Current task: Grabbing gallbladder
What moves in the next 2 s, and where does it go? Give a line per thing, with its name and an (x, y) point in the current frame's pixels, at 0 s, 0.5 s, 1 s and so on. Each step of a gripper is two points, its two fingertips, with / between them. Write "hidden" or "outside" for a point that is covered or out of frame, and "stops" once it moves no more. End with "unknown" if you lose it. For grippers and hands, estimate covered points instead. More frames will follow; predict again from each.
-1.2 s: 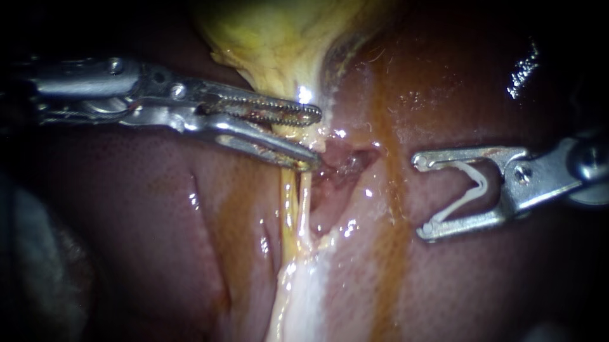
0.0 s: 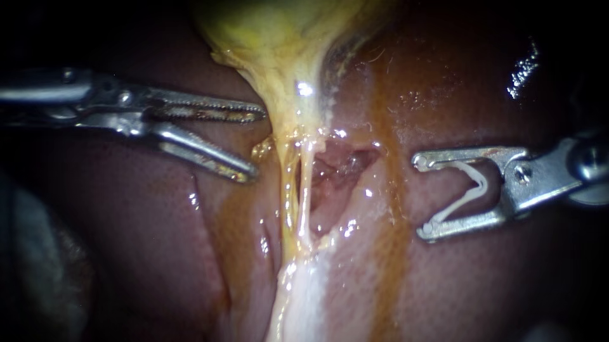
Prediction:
left gripper: (264, 114)/(255, 176) (284, 121)/(281, 165) (301, 128)/(301, 154) (293, 133)/(291, 145) (269, 132)/(267, 143)

